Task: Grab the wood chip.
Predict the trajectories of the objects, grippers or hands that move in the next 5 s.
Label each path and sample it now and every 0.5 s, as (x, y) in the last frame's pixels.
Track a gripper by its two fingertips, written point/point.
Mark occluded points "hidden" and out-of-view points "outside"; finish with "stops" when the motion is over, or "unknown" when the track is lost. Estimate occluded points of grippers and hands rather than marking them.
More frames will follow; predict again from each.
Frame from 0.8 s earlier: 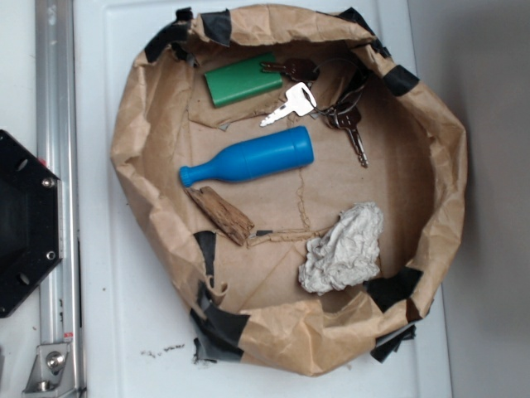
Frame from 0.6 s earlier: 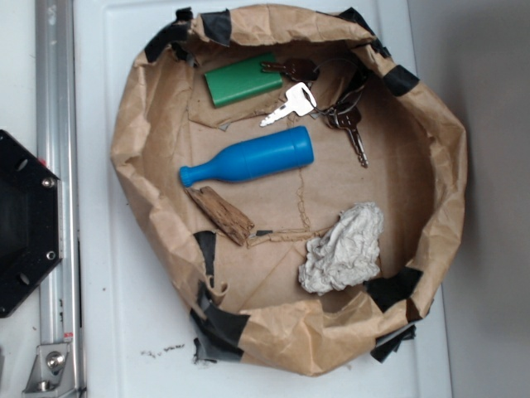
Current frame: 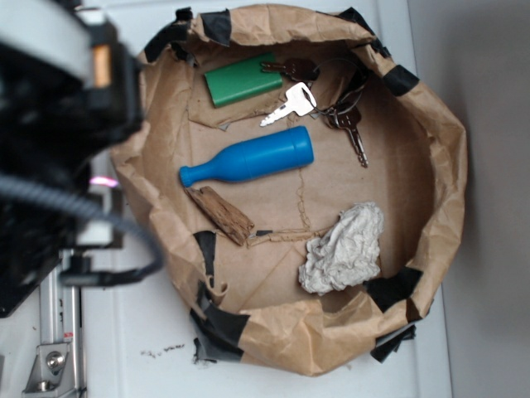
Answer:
brown wood chip: (221, 216) (221, 216) (221, 216) hidden hidden hidden hidden (197, 182) (197, 182) hidden hidden
blue plastic bottle: (250, 158) (250, 158) (250, 158) (250, 158) (255, 154) (282, 161) (309, 168) (337, 174) (342, 176) stops
robot's right gripper: (111, 104)/(118, 226) (226, 106)/(217, 200) (261, 149)/(249, 233) (232, 189)/(211, 265) (237, 192)/(211, 261) (266, 198)/(239, 260) (266, 196)/(240, 259) (211, 175)/(188, 248) (195, 139)/(185, 210) (206, 160)/(192, 230) (219, 177)/(187, 241)

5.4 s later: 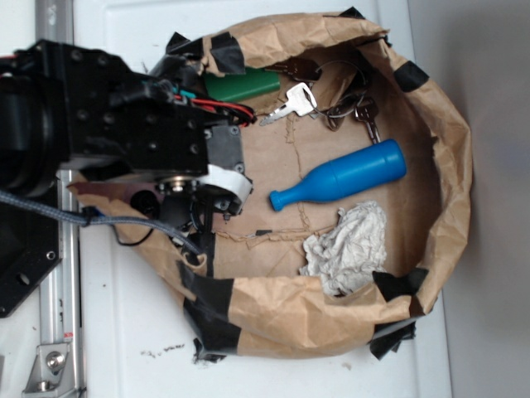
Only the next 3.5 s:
robot's right gripper: (215, 167)/(185, 230) (217, 167)/(187, 227) (218, 162)/(194, 219) (215, 168)/(196, 216) (213, 162)/(197, 209) (228, 139)/(223, 182) (226, 140)/(222, 182) (213, 135)/(211, 181)

